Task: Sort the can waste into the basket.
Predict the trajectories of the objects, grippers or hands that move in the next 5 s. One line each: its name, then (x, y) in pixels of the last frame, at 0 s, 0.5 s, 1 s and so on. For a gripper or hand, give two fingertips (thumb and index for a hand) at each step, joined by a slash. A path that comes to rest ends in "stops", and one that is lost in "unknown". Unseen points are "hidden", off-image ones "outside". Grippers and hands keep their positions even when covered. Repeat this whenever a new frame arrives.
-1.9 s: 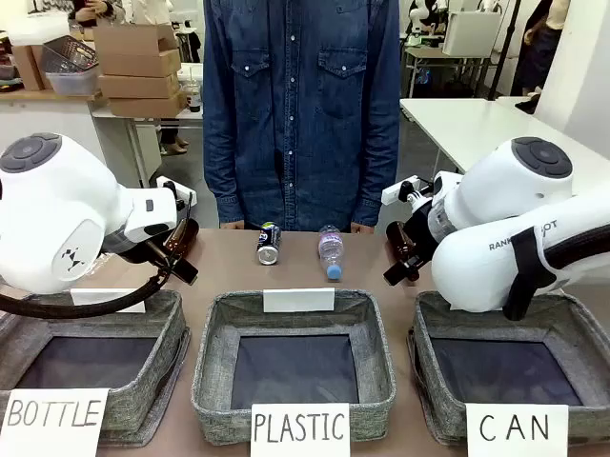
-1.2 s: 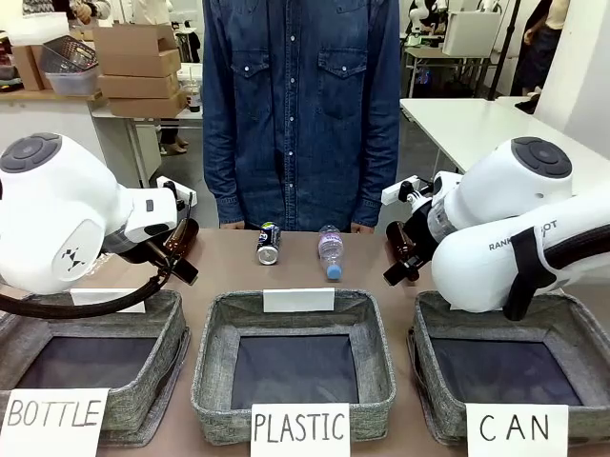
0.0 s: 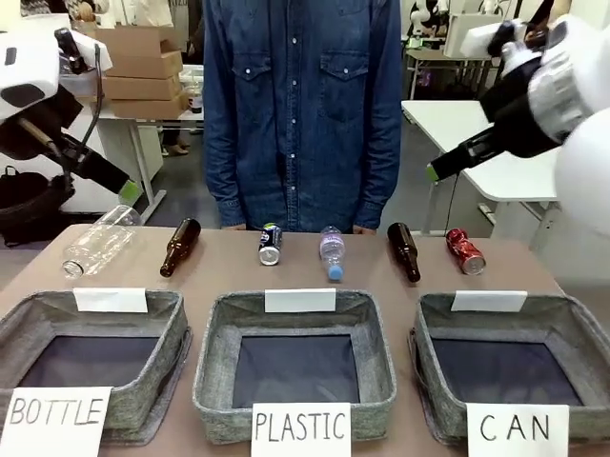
brown glass bottle: (402, 250) (402, 250) (402, 250) (402, 250) (402, 250) (397, 246) (369, 224) (315, 172) (301, 136) (287, 101) (262, 63)
hand on the left: (243, 235)/(236, 248) (241, 235)/(234, 248) (241, 237)/(234, 249) outside outside outside outside outside outside outside (253, 70)/(282, 89)
hand on the right: (355, 237)/(361, 250) (353, 236)/(359, 249) (353, 237)/(359, 250) (348, 212)/(350, 227) (344, 188)/(340, 204) (373, 208)/(391, 225) (352, 205)/(375, 228) (310, 161)/(308, 196) (314, 146)/(297, 177) (319, 131)/(285, 157) (319, 139)/(283, 151)
robot's left gripper: (130, 195)/(89, 169) (134, 192)/(105, 178) (85, 156)/(100, 191) (42, 147)/(51, 194) (42, 142)/(59, 192) (99, 152)/(100, 197) (219, 185)/(197, 218) (150, 149)/(141, 195) (66, 130)/(75, 184) (40, 123)/(55, 181) outside
robot's right gripper: (471, 153)/(427, 172) (457, 171)/(420, 171) (497, 163)/(499, 110) (502, 160)/(514, 95) (511, 156)/(525, 89) stops

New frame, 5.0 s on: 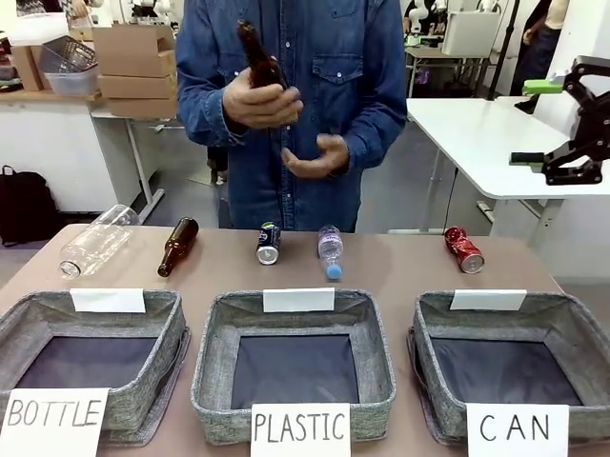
brown glass bottle: (262, 63) (187, 89) (74, 341) (74, 353) stops
hand on the left: (253, 70)/(282, 89) (208, 81)/(198, 118) (102, 332)/(54, 358) (107, 312)/(53, 337) (214, 243)/(194, 255) (228, 232)/(220, 244) (220, 224)/(213, 234) (215, 212)/(208, 220) (209, 200)/(202, 207) (171, 216)/(146, 217) (126, 240)/(78, 234)
hand on the right: (319, 139)/(283, 151) (350, 233)/(357, 245) (348, 230)/(355, 239) (345, 230)/(351, 241) (342, 233)/(348, 245) (336, 230)/(343, 243) (337, 231)/(344, 244) (340, 233)/(346, 246) stops
robot's left gripper: outside outside outside outside outside (113, 150)/(97, 192) (259, 219)/(221, 235) (280, 237)/(244, 241) (288, 236)/(254, 239) (273, 251)/(262, 251) (269, 251)/(268, 251)

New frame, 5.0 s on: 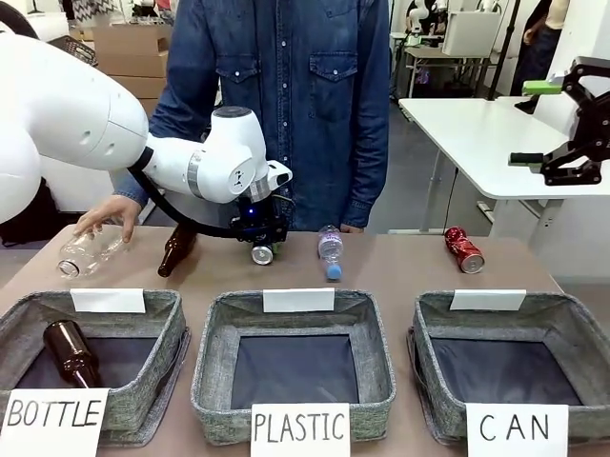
large clear plastic bottle: (96, 244) (98, 160) (212, 44) (265, 50) (264, 97) (300, 344) (295, 367) stops
black Pepsi can: (264, 244) (263, 243) (267, 263) (78, 325) hidden hidden hidden (53, 183) (145, 212) (316, 267) (428, 310)
hand on the left: (126, 240)/(78, 234) (136, 188)/(94, 166) (229, 69)/(250, 91) (241, 62)/(262, 76) (235, 96)/(253, 125) (298, 299)/(288, 330) (303, 365)/(278, 385) (276, 244)/(269, 257) outside outside outside
hand on the right: (342, 235)/(349, 248) (342, 235)/(349, 248) (342, 235)/(349, 248) (342, 235)/(349, 248) (345, 236)/(350, 248) (353, 232)/(358, 241) (352, 229)/(358, 237) (345, 233)/(352, 244) (337, 234)/(344, 247) outside outside
robot's left gripper: (269, 251)/(268, 251) (275, 252)/(261, 250) (268, 274)/(257, 270) (66, 337)/(89, 329) outside outside outside outside (113, 233)/(141, 238) (325, 268)/(330, 256) (441, 353)/(438, 332)
robot's right gripper: (510, 157)/(523, 91) (510, 157)/(523, 91) (510, 157)/(523, 91) (510, 157)/(523, 91) (510, 157)/(523, 91) (509, 157)/(523, 91) (510, 157)/(522, 91) (509, 157)/(522, 91) outside outside outside

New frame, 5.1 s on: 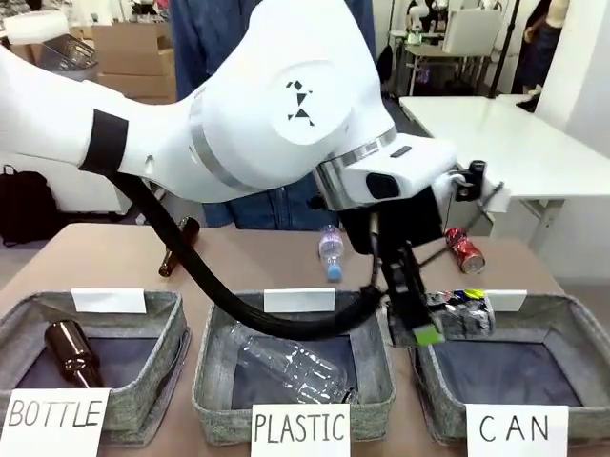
small water bottle with blue cap: (331, 252) (331, 252) (331, 252) (320, 199) (301, 110) (295, 87) (297, 116) (318, 308) (322, 333) (323, 339) (323, 339)
black Pepsi can: (441, 317) (490, 300) (484, 298) (495, 339) (499, 381) stops
hand on the left: outside outside (249, 231)/(240, 245) outside outside outside (240, 234)/(234, 247) (236, 231)/(229, 245) (238, 232)/(230, 245) (235, 235)/(228, 248) outside
hand on the right: outside outside outside outside (310, 95)/(300, 120) (314, 73)/(301, 90) (310, 99)/(305, 122) (318, 296)/(324, 322) (322, 303)/(313, 337) (331, 236)/(334, 258) (319, 219)/(319, 232)
robot's left gripper: (430, 339)/(427, 319) (488, 320)/(479, 297) (486, 324)/(469, 284) (512, 324)/(490, 278) (508, 312)/(478, 265) (380, 202)/(350, 170) (85, 161)/(73, 170) (48, 125)/(49, 168) (50, 129)/(43, 169) stops
robot's right gripper: outside outside outside outside outside outside (534, 154)/(533, 86) (491, 181)/(480, 119) (490, 178)/(478, 115) (493, 183)/(478, 123) (526, 204)/(481, 196)

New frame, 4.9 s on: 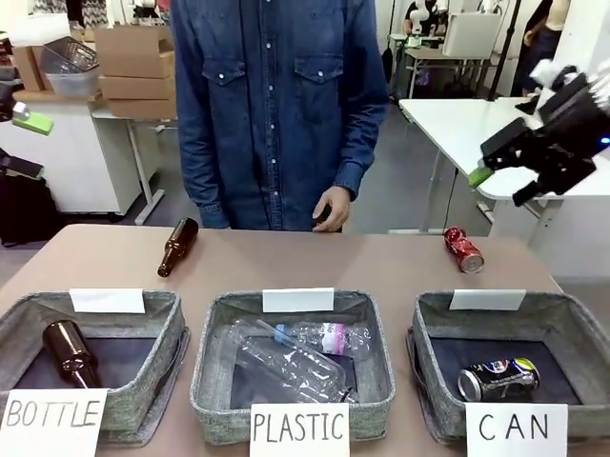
brown glass bottle: (178, 246) (178, 246) (178, 246) (178, 246) (186, 233) (227, 169) (268, 105) (227, 154) (131, 276) (114, 330) (117, 351)
dented red soda can: (464, 250) (464, 250) (464, 250) (464, 250) (465, 250) (468, 248) (471, 246) (488, 233) (516, 214) (538, 242) (550, 270)
hand on the left: outside (221, 235)/(214, 248) (223, 235)/(216, 248) (225, 230)/(212, 241) (207, 213)/(185, 224) (231, 157)/(226, 166) (255, 100)/(267, 109) (221, 143)/(220, 160) (149, 252)/(114, 283) (137, 306)/(113, 336) (181, 276)/(176, 298)
hand on the right: (315, 216)/(314, 229) (335, 231)/(341, 240) (335, 231)/(342, 241) (346, 236)/(352, 249) (355, 240)/(362, 252) (355, 239)/(362, 252) (355, 239)/(361, 251) (355, 238)/(361, 250) (355, 236)/(361, 249) (351, 234)/(357, 245) (344, 235)/(351, 246)
robot's right gripper: (518, 202)/(475, 185) (542, 204)/(494, 204) (518, 224)/(476, 225) (491, 241)/(455, 238) (483, 255)/(448, 251) (465, 256)/(457, 255) (466, 257)/(456, 256) (463, 258)/(460, 258) (487, 230)/(483, 229) (568, 274)/(566, 275) (548, 300)/(550, 304)

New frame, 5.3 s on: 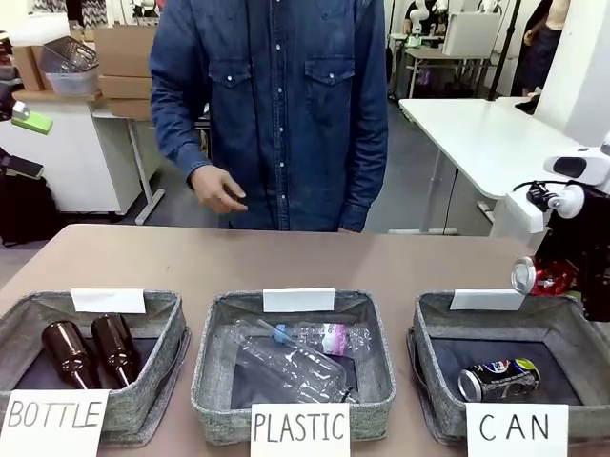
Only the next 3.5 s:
dented red soda can: (551, 277) (537, 309) (524, 341) (518, 353) stops
hand on the left: (243, 195)/(246, 208) (237, 209)/(235, 222) (230, 224)/(224, 235) (231, 230)/(224, 242) (237, 231)/(230, 243) (242, 232)/(235, 245) stops
robot's right gripper: (549, 301)/(559, 313) (543, 287)/(571, 321) (541, 285)/(573, 322) (537, 282)/(567, 319) (503, 222)/(507, 214) (421, 199)/(403, 160) (426, 204)/(409, 168) (429, 204)/(411, 168)

